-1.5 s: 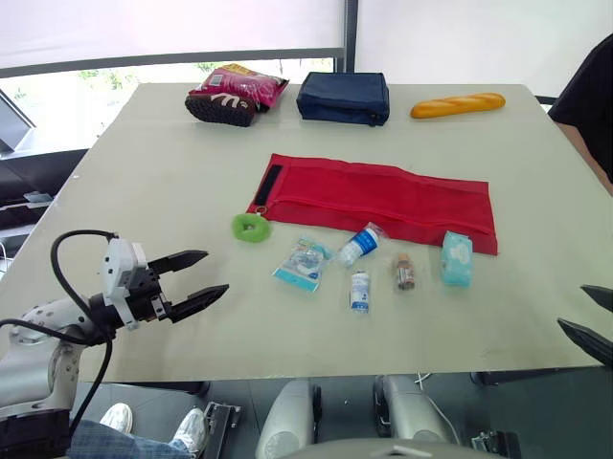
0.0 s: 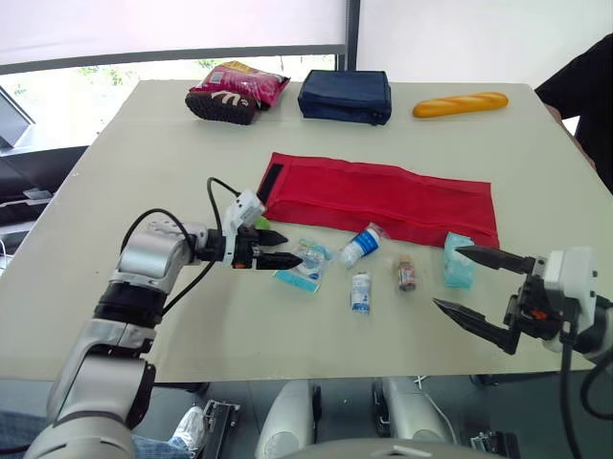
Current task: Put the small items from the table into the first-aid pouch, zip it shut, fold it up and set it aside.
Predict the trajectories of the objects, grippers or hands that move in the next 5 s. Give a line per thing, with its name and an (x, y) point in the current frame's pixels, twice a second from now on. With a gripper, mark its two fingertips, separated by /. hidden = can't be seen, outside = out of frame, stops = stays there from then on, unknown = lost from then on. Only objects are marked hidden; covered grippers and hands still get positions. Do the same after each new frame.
red first-aid pouch: (377, 201) (377, 201) (377, 201) (377, 201) (376, 201) (377, 200) (379, 199) (378, 199) (377, 201) (377, 214) (374, 216)
clear and turquoise plastic packet: (303, 264) (320, 239) (338, 215) (354, 196) (364, 200) (377, 204) (387, 208) (386, 207) (376, 213) (331, 243) (310, 261)
left gripper: (288, 240)/(303, 260) (309, 222)/(319, 236) (330, 203)/(335, 212) (345, 188)/(347, 192) (338, 186)/(341, 192) (309, 190)/(318, 197) (272, 197)/(289, 207) (276, 200)/(286, 207) (281, 206)/(285, 211) (290, 223)/(293, 229) (293, 235)/(296, 239)
right gripper: (455, 249)/(433, 298) (429, 235)/(404, 270) (403, 221)/(375, 242) (382, 209)/(355, 218) (378, 205)/(367, 210) (383, 204)/(381, 208) (392, 208)/(390, 212) (391, 207)/(390, 210) (382, 212)/(380, 215) (337, 240)/(336, 243) (314, 256)/(312, 259)

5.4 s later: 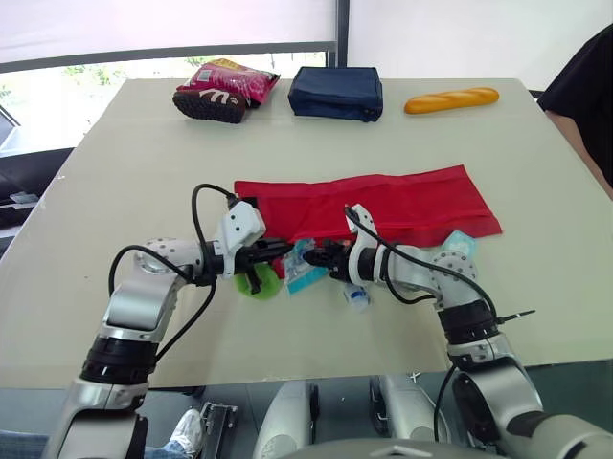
red first-aid pouch: (364, 215) (350, 204) (347, 204) (354, 207) (357, 208) (352, 206) (351, 205) (342, 206) (336, 204) (340, 204) (341, 205)
clear and turquoise plastic packet: (303, 264) (295, 238) (290, 232) (294, 234) (294, 232) (284, 224) (279, 224) (263, 210) (253, 197) (260, 199) hidden
small white bandage roll: (354, 292) (366, 293) (363, 293) (365, 293) (366, 293) (365, 293) (365, 293) (367, 291) stops
left gripper: (290, 243)/(293, 247) (296, 248)/(298, 251) (294, 246)/(297, 250) (294, 244)/(296, 248) (297, 243)/(299, 248) (301, 242)/(302, 247) (294, 246)/(296, 251) (265, 230)/(266, 235) (255, 208)/(259, 221) (287, 188)/(295, 226) (305, 198)/(311, 222)
right gripper: (305, 253)/(303, 256) (306, 234)/(305, 237) (301, 233)/(299, 237) (309, 243)/(307, 247) (311, 245)/(309, 249) (301, 227)/(299, 230) (303, 237)/(301, 240) (398, 241)/(394, 247) (492, 236)/(459, 277) (487, 226)/(454, 268) (456, 229)/(427, 272)

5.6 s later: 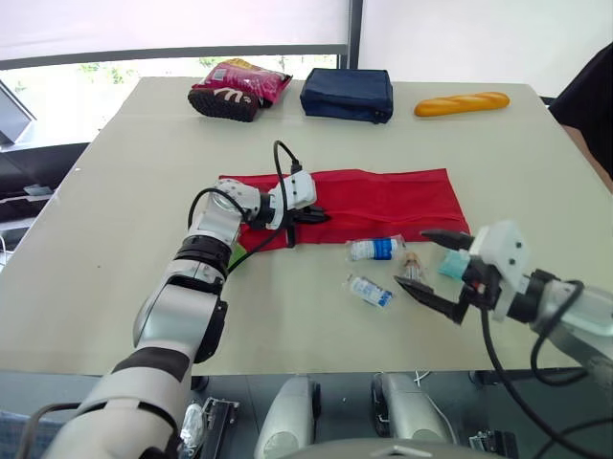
red first-aid pouch: (343, 207) (343, 207) (342, 207) (342, 209) (343, 210) (343, 211) (341, 210) (334, 204) (328, 202) stops
clear and turquoise plastic packet: hidden hidden hidden hidden (260, 187) (260, 187) (258, 186) (250, 182) stops
bandage roll with wide blue band: (375, 249) (375, 247) (374, 246) (369, 243) (365, 239) (369, 244) (374, 258) (374, 255) (370, 251) (364, 229) (366, 226)
small corked glass vial: (413, 271) (410, 271) (406, 271) (397, 273) (386, 275) (389, 276) (393, 281) (392, 280) (389, 275) (385, 258) (388, 255)
light blue tissue pack: (461, 256) (462, 258) (463, 259) (464, 266) (466, 275) (469, 275) (469, 273) (466, 272) (463, 270) (467, 271) (469, 271)
left gripper: (326, 210)/(331, 217) (325, 212)/(329, 217) (324, 214)/(327, 218) (325, 214)/(328, 218) (327, 213)/(329, 217) (327, 213)/(329, 217) (324, 212)/(327, 215) (314, 203)/(317, 207) (309, 200)/(312, 204) (311, 203)/(314, 207) (312, 204)/(315, 208)
right gripper: (420, 232)/(394, 276) (405, 234)/(389, 266) (390, 236)/(384, 256) (381, 237)/(378, 250) (378, 236)/(374, 249) (381, 236)/(377, 252) (382, 232)/(376, 263) (381, 237)/(376, 266) (377, 243)/(373, 257) (374, 226)/(370, 236) (379, 218)/(376, 233)

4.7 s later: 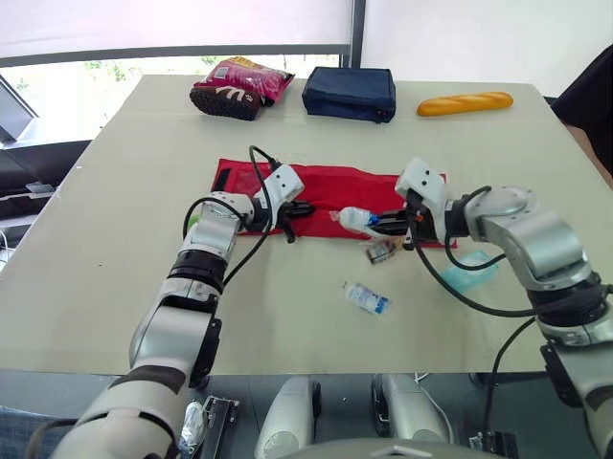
clear and turquoise plastic packet: (246, 181) (245, 185) (244, 190) stops
bandage roll with wide blue band: (361, 219) (369, 231) (378, 244) (386, 256) (388, 248) (390, 240) (393, 231) (397, 242) (400, 249) stops
small corked glass vial: (384, 250) (390, 259) (396, 269) (402, 279) (405, 272) (407, 265) (410, 257) (419, 261) (425, 265) (427, 267) (428, 269)
right gripper: (373, 217)/(369, 227) (384, 219)/(380, 237) (396, 222)/(392, 248) (407, 224)/(403, 259) (407, 225)/(404, 252) (408, 226)/(405, 246) (408, 228)/(405, 239) (413, 230)/(409, 263) (416, 232)/(412, 273) (416, 235)/(414, 263) (416, 237)/(415, 252)

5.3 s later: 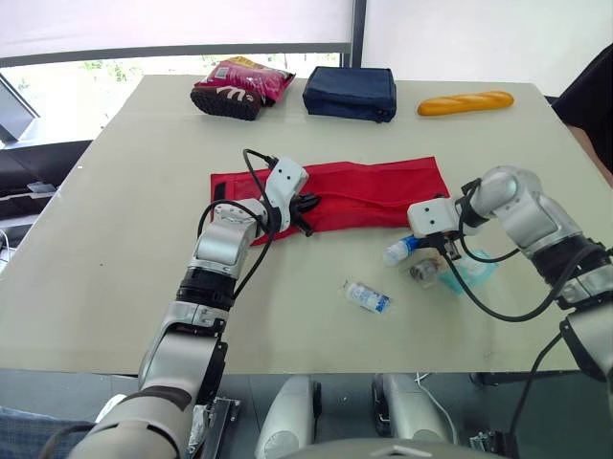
red first-aid pouch: (329, 197) (340, 199) (351, 201) (356, 204) (356, 208) (357, 211) (359, 213) stops
bandage roll with wide blue band: (403, 249) (400, 230) (392, 216) (374, 218) (371, 221) (378, 225) (378, 230) (371, 230) (361, 219) (359, 206) (355, 206)
left gripper: (317, 195)/(321, 199) (331, 197)/(335, 201) (345, 200)/(349, 204) (354, 205)/(357, 209) (356, 210)/(358, 214) (357, 212)/(359, 216) (357, 216)/(360, 220) (358, 215)/(360, 219) (359, 217)/(361, 221) (358, 218)/(360, 222) (348, 218)/(351, 221)
right gripper: (417, 238)/(416, 246) (410, 225)/(408, 233) (398, 215)/(396, 223) (372, 216)/(370, 225) (369, 214)/(365, 232) (391, 217)/(382, 244) (405, 229)/(403, 233) (389, 238)/(387, 243) (368, 232)/(366, 236) (367, 223)/(365, 227) (404, 227)/(400, 241)

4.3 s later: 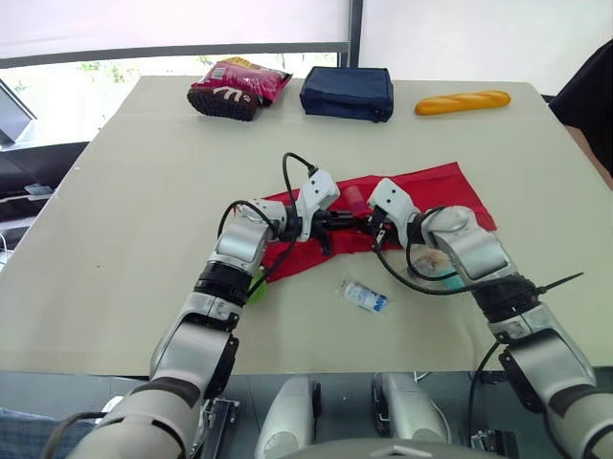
red first-aid pouch: (365, 216) (364, 217) (352, 212) (346, 211) (346, 212) (348, 213) (352, 214) (357, 216) (362, 217) stops
bandage roll with wide blue band: (358, 206) (359, 206) (344, 203) (337, 203) (339, 203) (342, 204) (345, 205) (349, 206) (353, 208) (357, 206) (359, 204)
small white bandage roll: (366, 296) (366, 296) (366, 296) (366, 296) (366, 296) (366, 296) (367, 284) (377, 245) (381, 238) (380, 238) (386, 226)
left gripper: (360, 218)/(362, 222) (355, 219)/(357, 222) (333, 215)/(336, 219) (324, 215)/(327, 219) (326, 216)/(329, 220) (329, 217)/(332, 221) (334, 218)/(337, 222) (339, 219)/(342, 223) (345, 220)/(347, 223) stops
right gripper: (360, 223)/(358, 227) (377, 223)/(375, 227) (476, 240)/(466, 284) (520, 247)/(511, 310) (455, 264)/(444, 319) (384, 283)/(372, 321) (382, 285)/(377, 295) (390, 250)/(384, 259) (392, 242)/(385, 250) (392, 242)/(385, 249) (395, 229)/(389, 236)

